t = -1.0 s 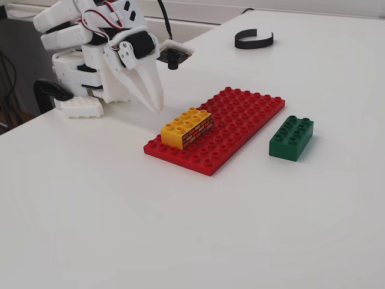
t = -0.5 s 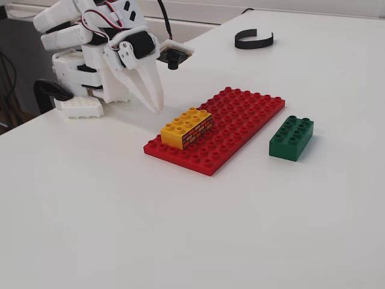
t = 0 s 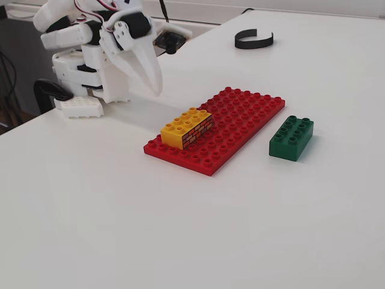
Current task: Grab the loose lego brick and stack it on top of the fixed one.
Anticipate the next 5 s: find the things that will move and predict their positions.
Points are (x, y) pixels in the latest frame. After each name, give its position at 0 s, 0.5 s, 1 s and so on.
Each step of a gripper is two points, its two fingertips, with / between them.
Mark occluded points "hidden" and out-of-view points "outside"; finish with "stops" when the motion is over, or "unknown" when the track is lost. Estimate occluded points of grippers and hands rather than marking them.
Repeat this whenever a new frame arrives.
green lego brick: (291, 138) (291, 138) (289, 138) (282, 136) (276, 135) (254, 69) (199, 65) (174, 98) (185, 92) (187, 101) (187, 106)
white robot gripper: (156, 96)/(159, 94) (217, 82)/(223, 80) (255, 83)/(267, 84) (257, 107)/(279, 115) (259, 130)/(291, 146) (235, 66)/(271, 77) (180, 61)/(214, 73) (156, 93)/(187, 107) (168, 85)/(199, 101) (170, 95)/(200, 111) (170, 101)/(203, 117)

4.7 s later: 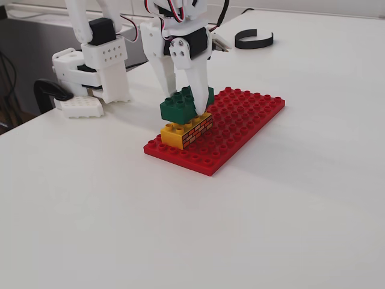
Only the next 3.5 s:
white robot gripper: (171, 99)/(200, 115) (170, 102)/(205, 119) (170, 105)/(209, 122) (169, 107)/(216, 123) (170, 104)/(229, 111) outside outside (159, 110)/(164, 108)

